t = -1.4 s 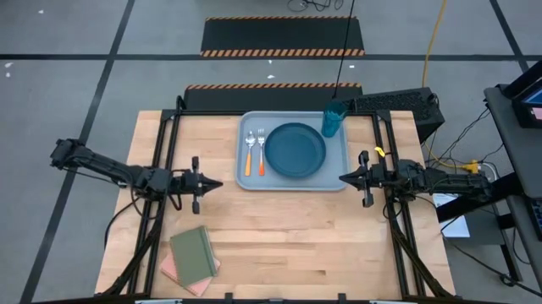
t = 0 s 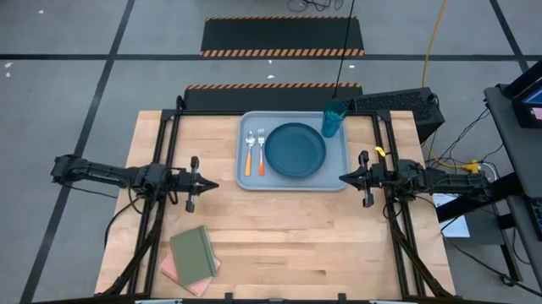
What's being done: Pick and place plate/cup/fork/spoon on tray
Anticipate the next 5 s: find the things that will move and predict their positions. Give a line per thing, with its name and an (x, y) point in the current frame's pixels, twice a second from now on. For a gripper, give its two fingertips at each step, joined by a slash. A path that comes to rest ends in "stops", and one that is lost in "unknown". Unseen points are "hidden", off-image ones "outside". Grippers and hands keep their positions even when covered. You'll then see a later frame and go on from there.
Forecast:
robot's left gripper: (219, 186)/(219, 187) (215, 190)/(215, 190) (210, 185)/(210, 185) (211, 177)/(211, 177) stops

